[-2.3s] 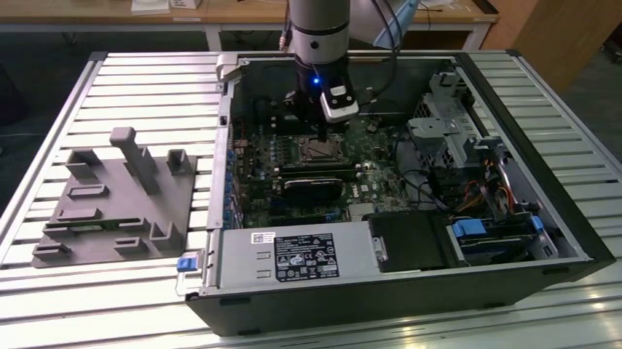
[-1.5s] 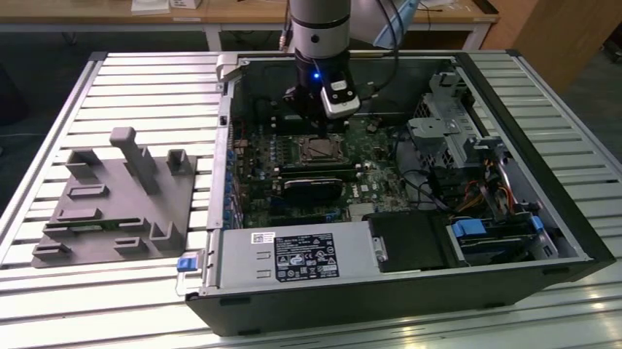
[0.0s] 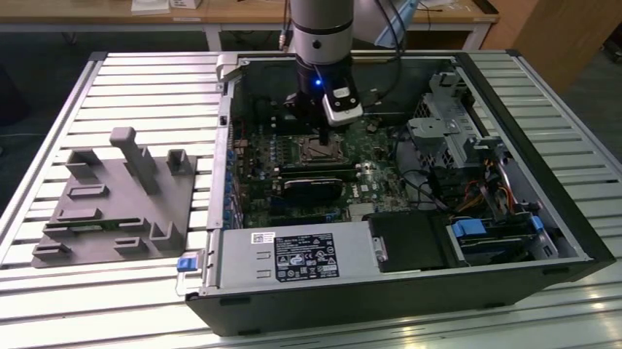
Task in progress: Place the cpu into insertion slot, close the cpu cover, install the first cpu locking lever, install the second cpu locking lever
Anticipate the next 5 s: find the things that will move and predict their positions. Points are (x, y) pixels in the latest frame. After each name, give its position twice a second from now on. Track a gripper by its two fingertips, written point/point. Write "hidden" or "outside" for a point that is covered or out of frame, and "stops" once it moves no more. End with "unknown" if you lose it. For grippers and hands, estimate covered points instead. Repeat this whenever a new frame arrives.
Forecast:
gripper: (326, 147)/(325, 147) (327, 151)/(326, 151) (327, 154)/(327, 154) (327, 155)/(327, 155) (327, 155)/(327, 155) (324, 157)/(324, 157) (321, 159)/(320, 159) (318, 161)/(318, 161) stops

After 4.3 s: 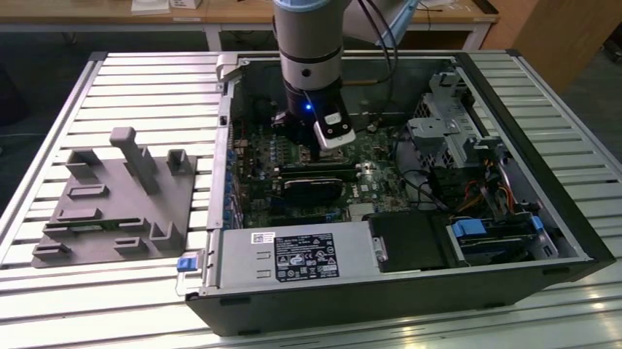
gripper: (317, 162)/(317, 162) (316, 162)/(316, 162) (316, 162)/(315, 162) (314, 163)/(314, 163) (312, 163)/(312, 163) (309, 163)/(309, 163) (307, 164)/(306, 164) stops

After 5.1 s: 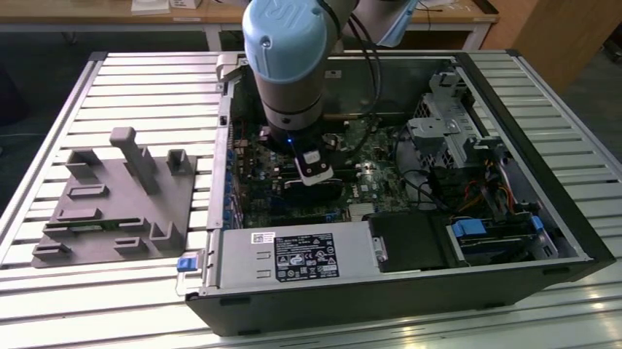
gripper: (302, 166)/(302, 166) (302, 166)/(302, 165) (302, 166)/(302, 166) (302, 167)/(302, 167) (302, 166)/(302, 166) (302, 163)/(302, 163) (303, 159)/(302, 159) (307, 159)/(307, 158) (313, 161)/(312, 160) (314, 159)/(314, 159) (314, 154)/(314, 154)

